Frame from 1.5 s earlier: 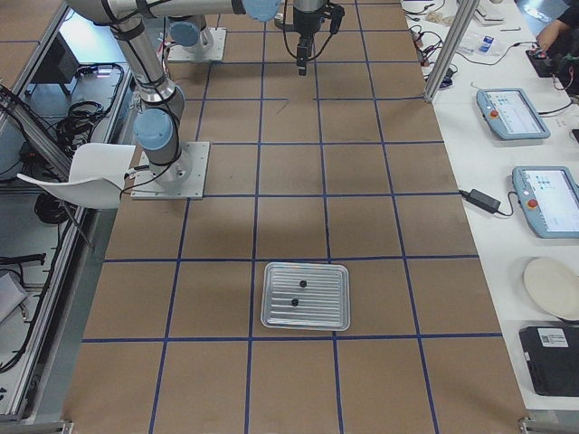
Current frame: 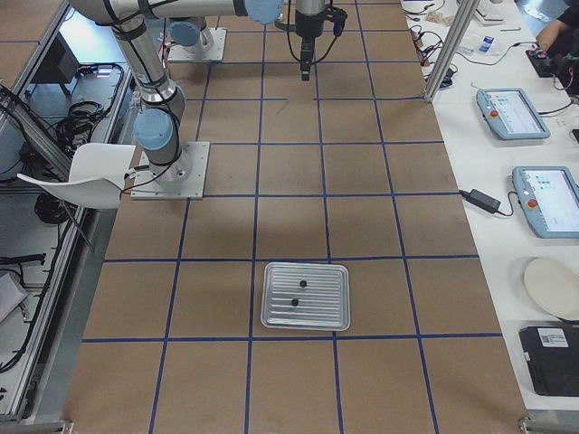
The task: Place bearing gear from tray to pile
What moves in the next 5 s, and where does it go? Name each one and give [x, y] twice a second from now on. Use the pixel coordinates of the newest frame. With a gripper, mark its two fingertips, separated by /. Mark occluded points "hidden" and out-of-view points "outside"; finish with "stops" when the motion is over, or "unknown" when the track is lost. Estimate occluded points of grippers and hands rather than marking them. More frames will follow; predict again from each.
small black bearing gear: [295, 302] [295, 302] [295, 302] [295, 302] [295, 302] [295, 302] [295, 302] [295, 302] [295, 302] [310, 282] [315, 234]
robot's right gripper: [308, 64]/[305, 80] [310, 90]/[314, 109] [309, 162]/[320, 187] [303, 244]/[319, 270] [291, 278]/[308, 303] [292, 287]/[309, 308] [289, 290]/[307, 309] [288, 296]/[302, 313] [292, 302]/[297, 308] [305, 290]/[310, 295] [317, 227]/[321, 232]

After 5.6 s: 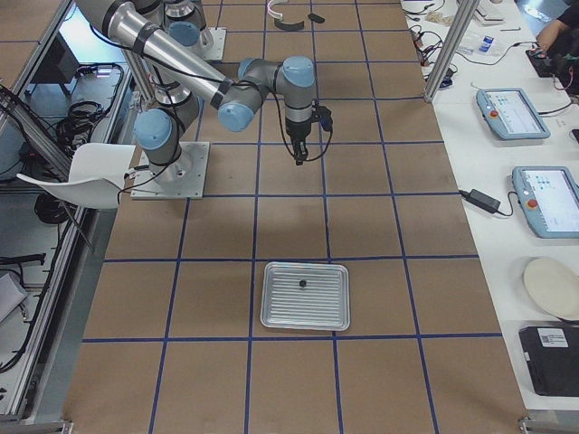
small black bearing gear: [299, 163] [301, 137] [304, 111] [306, 91] [310, 94] stops
robot's left gripper: outside outside outside outside outside outside [315, 5]/[315, 16] [323, 50]/[323, 62] [315, 75]/[317, 89] [314, 77]/[315, 91] [312, 80]/[313, 93]
robot's right gripper: [298, 161]/[300, 165] [297, 118]/[297, 123] [303, 107]/[302, 111] [308, 84]/[307, 88] [312, 76]/[309, 91] [323, 89]/[321, 109] [321, 142]/[325, 164] [310, 215]/[319, 239] [301, 258]/[312, 283] [300, 275]/[310, 298] [300, 284]/[304, 293]

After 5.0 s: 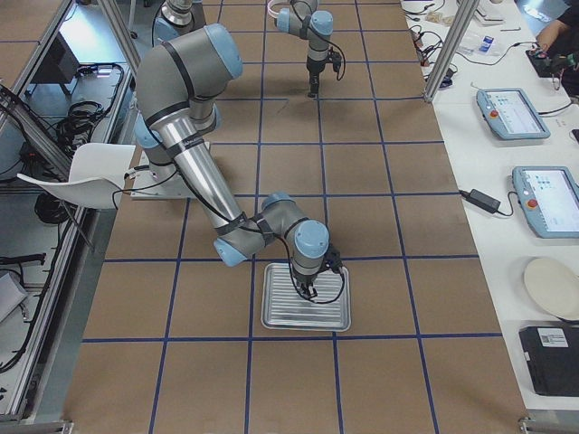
small black bearing gear: [310, 94] [310, 94] [310, 94] [312, 75] [314, 51] [316, 33] hidden hidden hidden hidden hidden
small black bearing gear: hidden [306, 281] [312, 227] [312, 179] [310, 135] [310, 103] [313, 107] stops
robot's left gripper: [311, 80]/[312, 93] [309, 83]/[310, 95] [310, 88]/[310, 93] [314, 81]/[315, 85] [316, 53]/[316, 56] [314, 23]/[314, 26] [313, 9]/[313, 12] [312, 8]/[312, 12] [317, 1]/[315, 12] [326, 17]/[326, 28] [322, 50]/[325, 62]
robot's right gripper: [300, 284]/[304, 293] [301, 277]/[304, 283] [309, 220]/[311, 227] [307, 164]/[306, 169] [308, 117]/[306, 122] [312, 93]/[311, 98] [317, 85]/[313, 98] [330, 87]/[330, 104] [331, 60]/[333, 77] [323, 52]/[329, 69] [320, 51]/[324, 68]

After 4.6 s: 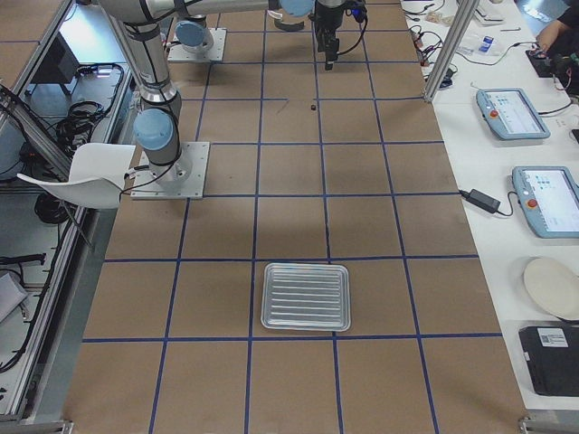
robot's left gripper: [326, 23]/[327, 35] [321, 56]/[324, 68] [318, 77]/[322, 89] [314, 89]/[317, 103] [313, 95]/[315, 108] [313, 101]/[314, 107] [313, 99]/[314, 102] [324, 58]/[325, 62] [326, 15]/[326, 18] outside outside

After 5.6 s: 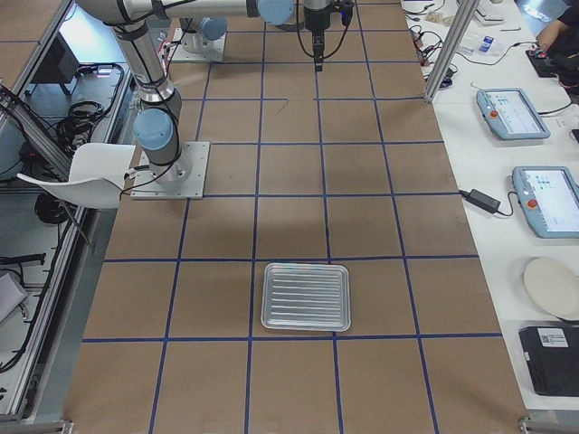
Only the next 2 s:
robot's left gripper: outside/[308, 1] outside outside outside outside

